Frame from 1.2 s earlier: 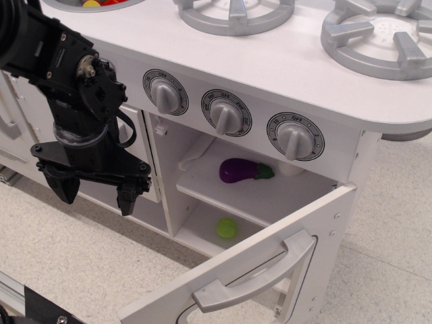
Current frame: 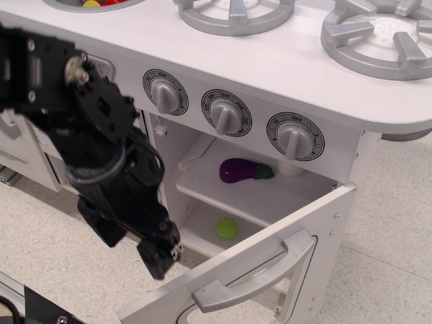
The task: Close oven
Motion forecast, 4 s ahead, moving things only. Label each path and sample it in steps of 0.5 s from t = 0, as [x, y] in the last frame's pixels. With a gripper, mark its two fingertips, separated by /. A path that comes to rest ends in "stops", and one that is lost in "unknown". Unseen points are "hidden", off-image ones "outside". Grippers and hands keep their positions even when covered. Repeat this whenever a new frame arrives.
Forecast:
white oven door with window and gray handle: [246, 299] [246, 299] [239, 291] [228, 273] [226, 266] [225, 263] [225, 252] [237, 230] [244, 216]
black robot gripper: [111, 246]/[159, 279] [125, 277]/[169, 316] [123, 258]/[167, 295] [111, 219]/[161, 247] [116, 254]/[170, 277] [130, 292]/[187, 310] [159, 259]/[213, 269] [168, 227]/[220, 234] [173, 209]/[225, 214]

